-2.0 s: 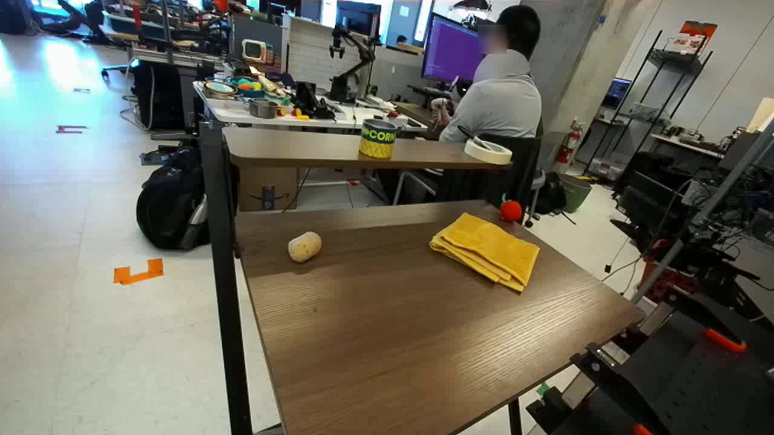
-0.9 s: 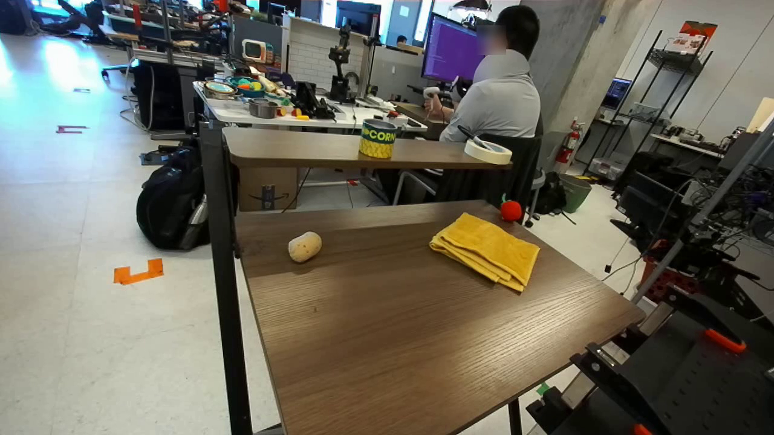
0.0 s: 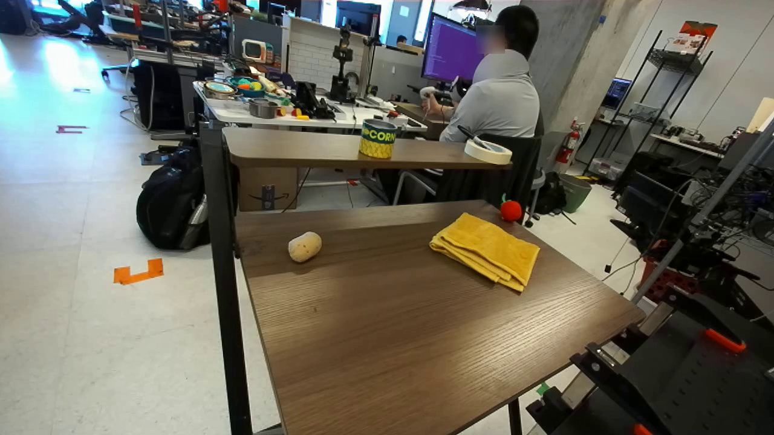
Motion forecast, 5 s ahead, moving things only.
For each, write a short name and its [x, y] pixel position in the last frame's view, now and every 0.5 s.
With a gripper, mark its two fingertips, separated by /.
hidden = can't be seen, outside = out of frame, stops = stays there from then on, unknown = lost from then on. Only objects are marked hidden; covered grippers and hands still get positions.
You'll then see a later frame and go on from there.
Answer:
gripper: outside outside [620, 81]/[580, 79] [612, 83]/[572, 79] [551, 166]/[509, 165] [519, 193]/[478, 193] [516, 193]/[475, 191] [466, 217]/[428, 213] [457, 241]/[420, 240] [456, 233]/[419, 231] [477, 224]/[440, 220]

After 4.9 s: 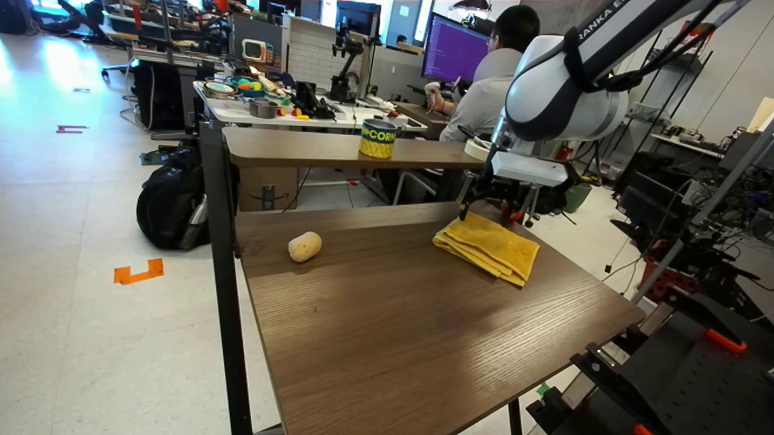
folded yellow towel: [487, 248] [487, 248] [491, 248] [483, 240] [450, 232] [408, 241] [418, 240] [480, 232] [491, 242] [501, 270] [498, 271]
gripper: [473, 224]/[437, 219] [482, 246]/[446, 244] [486, 246]/[449, 245] [484, 248]/[448, 246] [438, 236]/[404, 230] [390, 241]/[352, 245] [399, 242]/[362, 247] [473, 233]/[439, 236] [481, 238]/[448, 248] [484, 259]/[454, 281] [480, 263]/[448, 281]

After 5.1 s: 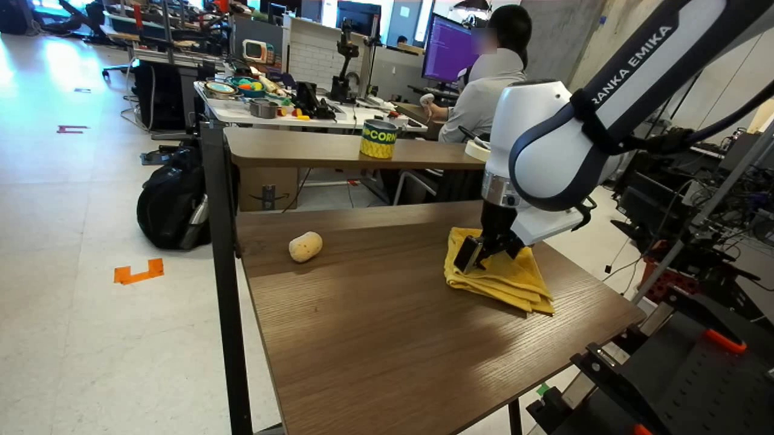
folded yellow towel: [497, 271] [525, 275] [526, 275] [532, 272] [544, 275] [556, 278] [563, 285] [562, 301] [560, 316] [541, 331] [491, 346]
gripper: [479, 267]/[448, 282] [505, 272]/[476, 286] [504, 271]/[475, 285] [511, 268]/[481, 280] [538, 263]/[506, 270] [539, 263]/[512, 278] [536, 279]/[519, 304] [524, 305]/[519, 342] [524, 306]/[519, 343] [503, 316]/[502, 358] [447, 316]/[434, 357]

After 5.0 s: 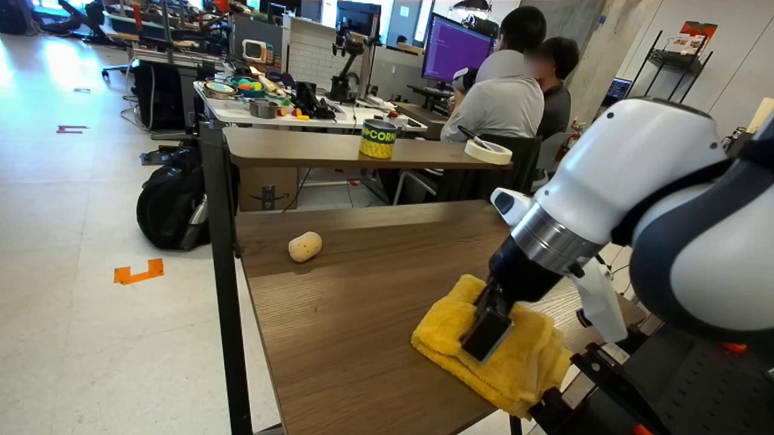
folded yellow towel: [491, 346] [476, 293] [426, 320] [374, 352] [322, 384] [445, 308] [483, 286] [486, 289] [486, 291] [482, 284] [457, 296]
gripper: [447, 316]/[434, 357] [442, 265]/[416, 281] [430, 280]/[406, 301] [360, 344]/[332, 408] [324, 319]/[278, 384] [434, 271]/[404, 298] [479, 254]/[451, 273] [499, 247]/[475, 269] [525, 259]/[502, 283] [513, 286]/[490, 309] [485, 295]/[466, 324]

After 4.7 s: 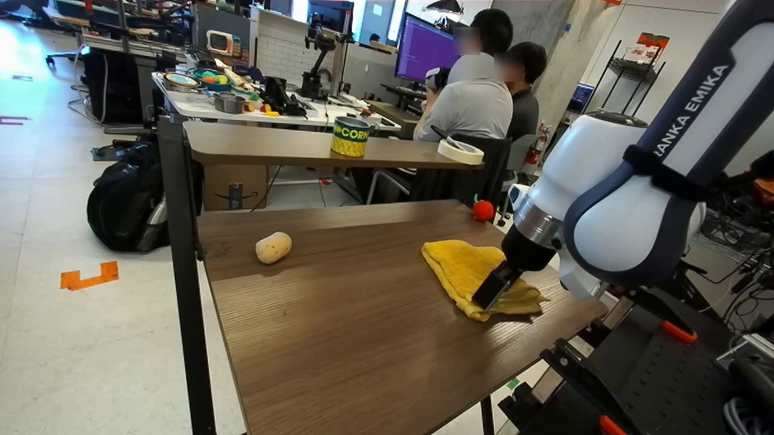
folded yellow towel: [479, 279] [439, 311] [432, 323] [466, 278] [467, 273] stops
gripper: [503, 289]/[480, 311] [463, 313]/[448, 353] [454, 319]/[443, 366] [491, 281]/[472, 309] [496, 277]/[473, 299] [516, 250]/[495, 267] [544, 205]/[515, 212] [544, 205]/[514, 211] [526, 180]/[493, 175] [511, 185]/[479, 176] [506, 195]/[474, 188]

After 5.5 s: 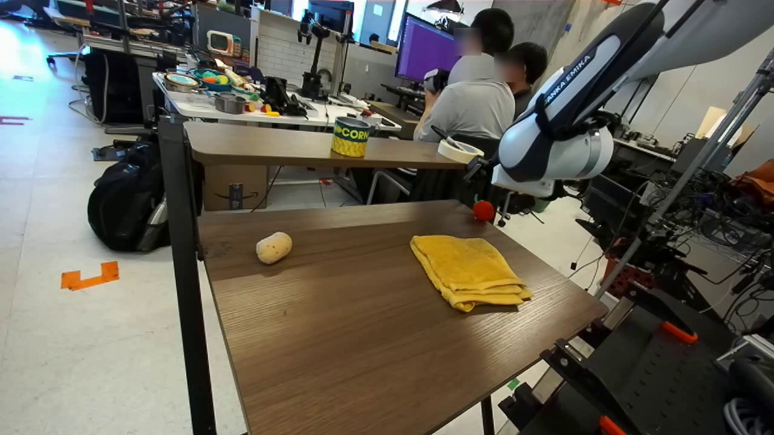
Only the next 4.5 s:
gripper: [500, 195]/[469, 188] [500, 202]/[468, 196] [502, 213]/[469, 208] [500, 205]/[468, 198] [503, 203]/[470, 196] [508, 203]/[475, 195] [508, 204]/[475, 196] [510, 206]/[477, 198] stops

